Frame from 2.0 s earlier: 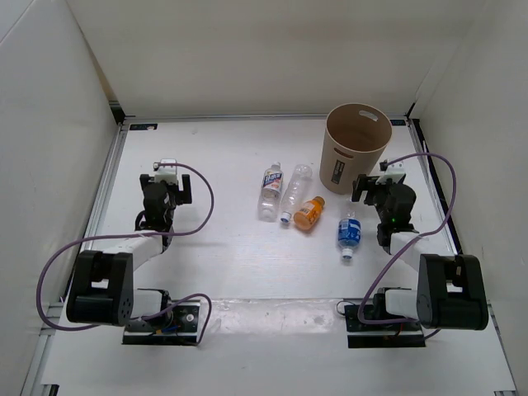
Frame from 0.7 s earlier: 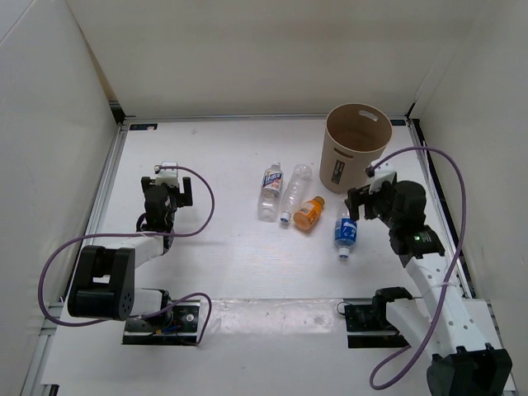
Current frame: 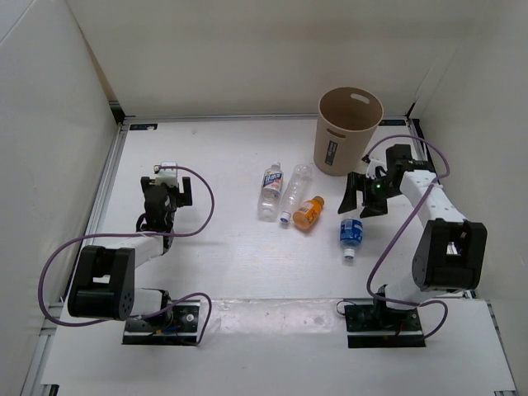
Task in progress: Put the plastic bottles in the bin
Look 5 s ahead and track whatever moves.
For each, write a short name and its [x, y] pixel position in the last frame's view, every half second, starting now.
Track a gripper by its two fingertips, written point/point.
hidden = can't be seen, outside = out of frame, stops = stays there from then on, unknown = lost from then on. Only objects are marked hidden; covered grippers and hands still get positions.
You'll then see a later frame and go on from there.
blue-label water bottle: [351, 230] [349, 229] [350, 229] [360, 222] [374, 195] [367, 152] [359, 110] [352, 97] [345, 114] [342, 124] [342, 124]
robot's right gripper: [338, 212]/[359, 216] [340, 222]/[362, 228] [342, 221]/[366, 227] [346, 226]/[363, 228] [370, 178]/[388, 183] [386, 85]/[407, 87] [356, 79]/[375, 79] [341, 99]/[359, 99] [351, 85]/[376, 84] [348, 111]/[371, 97] [332, 210]/[330, 182]

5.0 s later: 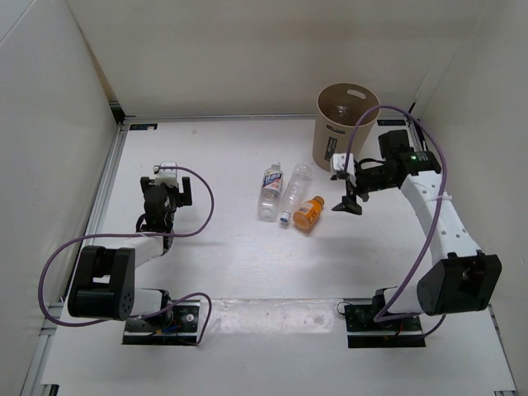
orange juice bottle: [309, 213] [309, 213] [309, 213] [308, 213] [305, 212] [309, 219] [313, 200] [313, 130] [342, 83] [348, 90] hidden
robot's right gripper: [331, 208]/[330, 180] [330, 213]/[318, 189] [321, 225]/[306, 203] [315, 223]/[302, 202] [312, 220]/[304, 205] [316, 227]/[307, 212] [317, 215]/[309, 198] [307, 147]/[312, 127] [331, 76]/[349, 66] [340, 93]/[358, 88] [339, 96]/[362, 88]

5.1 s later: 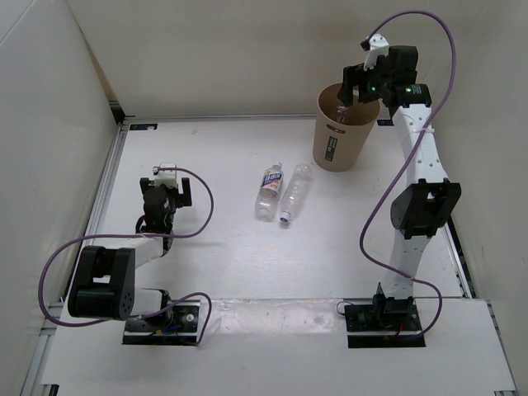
clear unlabelled bottle: [295, 192] [294, 191] [296, 192] [295, 192] [295, 192] [295, 192] [295, 192] [293, 189] [285, 115] [296, 44] [315, 65]
robot's left gripper: [158, 185]/[184, 185] [158, 185]/[184, 185] [147, 154]/[176, 154] [147, 100]/[172, 87] [260, 143]/[285, 144] [287, 176]/[310, 182] [286, 187]/[309, 192] [288, 193]/[304, 197] [272, 119]/[290, 121] [296, 47]/[314, 43] [310, 66]/[327, 62]
robot's right gripper: [339, 95]/[363, 88] [337, 94]/[360, 85] [331, 111]/[354, 100] [360, 115]/[386, 108] [379, 120]/[405, 118] [407, 132]/[431, 134] [412, 139]/[436, 142] [409, 142]/[432, 145] [397, 137]/[419, 138] [409, 139]/[432, 141] [415, 139]/[437, 141]

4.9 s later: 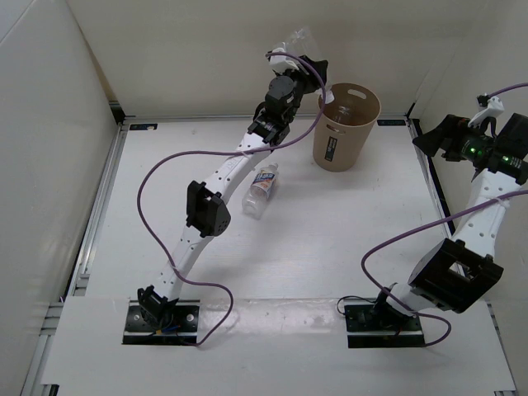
clear unlabelled bottle: [311, 63] [328, 71] [332, 90] [351, 122] stops
clear bottle with white, blue and orange label: [260, 191] [260, 191] [260, 191] [260, 191] [260, 191] [261, 189] [262, 188] [265, 181] [283, 101] [304, 42] [327, 59]
robot's left gripper: [309, 66]/[325, 62] [324, 74]/[341, 71] [324, 88]/[347, 87] [309, 84]/[335, 85] [231, 87]/[258, 95] [250, 159]/[270, 167] [253, 183]/[273, 190] [257, 184]/[273, 188] [280, 114]/[297, 118] [294, 29]/[314, 28] [325, 64]/[344, 65]
robot's right gripper: [415, 139]/[437, 141] [420, 139]/[442, 142] [422, 137]/[444, 141] [418, 134]/[439, 137] [405, 132]/[425, 135] [399, 134]/[419, 137] [404, 136]/[424, 140] [408, 136]/[428, 141] [404, 138]/[424, 144] [405, 142]/[424, 149] [407, 144]/[426, 150]

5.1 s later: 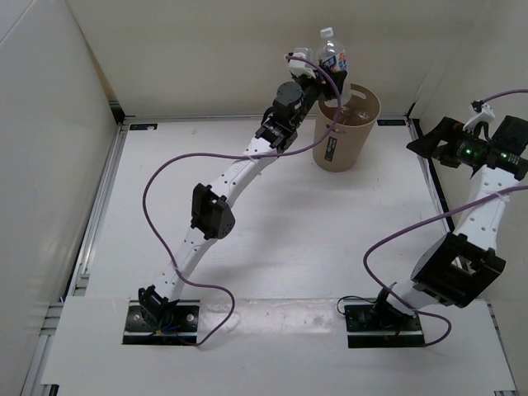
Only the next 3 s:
clear bottle with white, blue and orange label: [333, 68] [337, 87] [352, 112] [356, 116] stops
robot's left gripper: [325, 70]/[344, 71] [327, 82]/[346, 85] [324, 86]/[348, 90] [250, 89]/[278, 95] [163, 182]/[192, 178] [149, 200]/[177, 190] [142, 209]/[168, 196]
robot's right gripper: [409, 144]/[428, 151] [422, 148]/[442, 154] [418, 148]/[437, 154] [413, 145]/[434, 155] [399, 151]/[423, 162] [378, 164]/[405, 170] [378, 187]/[405, 191]

